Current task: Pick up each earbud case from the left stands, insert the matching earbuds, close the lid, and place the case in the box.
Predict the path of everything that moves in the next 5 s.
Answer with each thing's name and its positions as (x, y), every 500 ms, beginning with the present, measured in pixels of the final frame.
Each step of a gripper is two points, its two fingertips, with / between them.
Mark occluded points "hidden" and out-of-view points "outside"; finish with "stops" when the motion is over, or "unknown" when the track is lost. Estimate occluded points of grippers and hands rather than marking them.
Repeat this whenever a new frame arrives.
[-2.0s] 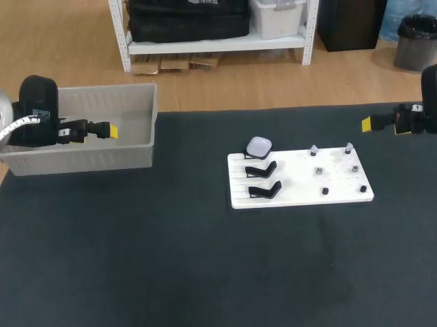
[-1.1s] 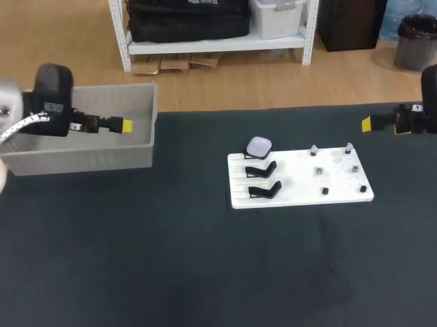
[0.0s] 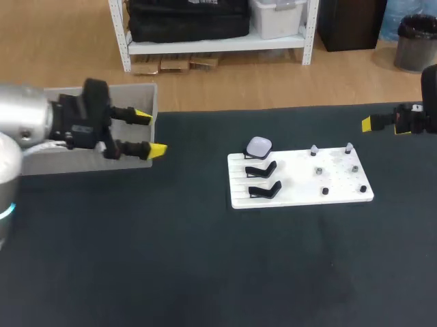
lavender earbud case: (259, 147) (259, 147) (259, 147) (259, 147) (259, 147) (259, 147) (259, 147) (259, 147) (259, 147) (258, 141) (256, 133)
robot's left gripper: (151, 121)/(162, 148) (193, 127)/(203, 153) (222, 137)/(232, 162) (228, 137)/(237, 163) (235, 134)/(242, 158) (245, 134)/(250, 157) (255, 138)/(258, 158) (258, 143)/(261, 157) (260, 148)/(262, 156) (260, 150)/(261, 155) (257, 137)/(259, 143)

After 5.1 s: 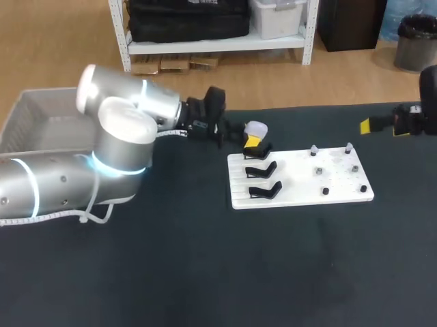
lavender earbud case: (255, 131) (263, 133) (271, 134) (276, 135) (277, 137) (272, 128) (271, 120) (272, 114) stops
robot's left gripper: (257, 135)/(259, 141) (265, 132)/(267, 138) (273, 135)/(275, 142) (277, 139)/(279, 146) (278, 142)/(280, 150) (274, 134)/(276, 141) (275, 121)/(277, 128) stops
robot's right gripper: (363, 130)/(394, 132) (317, 142)/(347, 142) (295, 145)/(325, 143) (289, 144)/(318, 143) (292, 139)/(320, 137) (328, 133)/(358, 124) (338, 134)/(371, 121) (349, 143)/(383, 128) (342, 152)/(376, 137) (344, 153)/(368, 143) (345, 154)/(364, 146)

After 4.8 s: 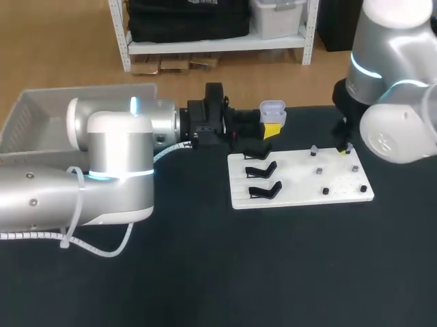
lavender earbud: (349, 147) (349, 147) (350, 147) (351, 136) (343, 120) (333, 105) (331, 104) (310, 104) (300, 108) (284, 100) (275, 102)
robot's right gripper: (344, 153)/(367, 143) (346, 153)/(359, 147) (348, 151)/(354, 149) (350, 140)/(356, 138) (340, 124)/(347, 122) (330, 106)/(338, 104) (331, 106)/(339, 105) (308, 104)/(316, 107) (304, 109)/(311, 113) (284, 102)/(291, 106) (275, 103)/(282, 107)

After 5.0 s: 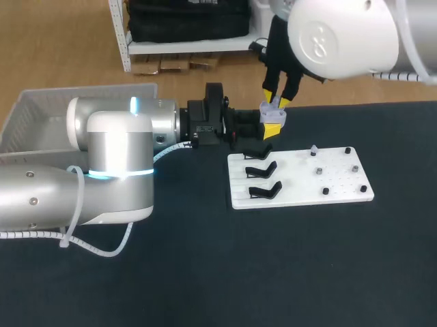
lavender earbud: (275, 102) (277, 107) (277, 109) (277, 111) stops
robot's right gripper: (275, 103)/(282, 107) (277, 108)/(283, 112) (279, 109)/(286, 113) (278, 114)/(285, 118) (267, 97)/(297, 111) (274, 102)/(319, 117) (291, 105)/(335, 115) (318, 121)/(361, 128) (310, 138)/(341, 145) (310, 147)/(327, 153) (309, 151)/(324, 157)

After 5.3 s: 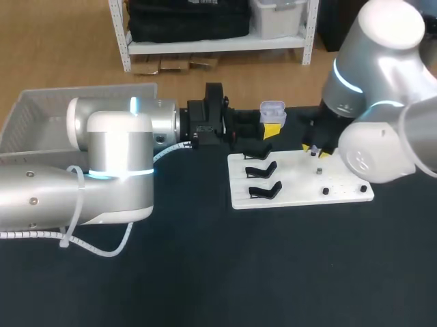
lavender earbud: (314, 149) (320, 144) (325, 138) (307, 122) (288, 105) (274, 93) (272, 100) (271, 106) stops
robot's right gripper: (310, 152)/(321, 156) (313, 152)/(319, 154) (323, 140)/(330, 142) (323, 123)/(330, 124) (294, 97)/(299, 95) (272, 100)/(275, 96) (272, 107)/(276, 104) (270, 110)/(274, 106) stops

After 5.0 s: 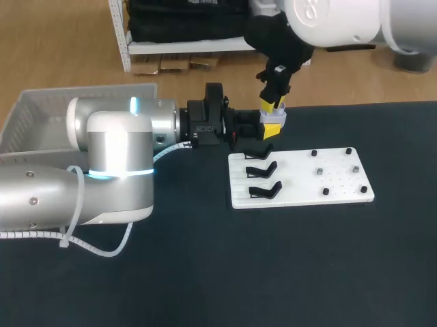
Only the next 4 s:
robot's right gripper: (269, 111)/(274, 108) (268, 113)/(273, 109) (269, 113)/(273, 110) (269, 113)/(274, 110) (269, 113)/(274, 110) (268, 114)/(273, 111) (265, 113)/(274, 108) (266, 112)/(275, 106) (261, 87)/(276, 82)

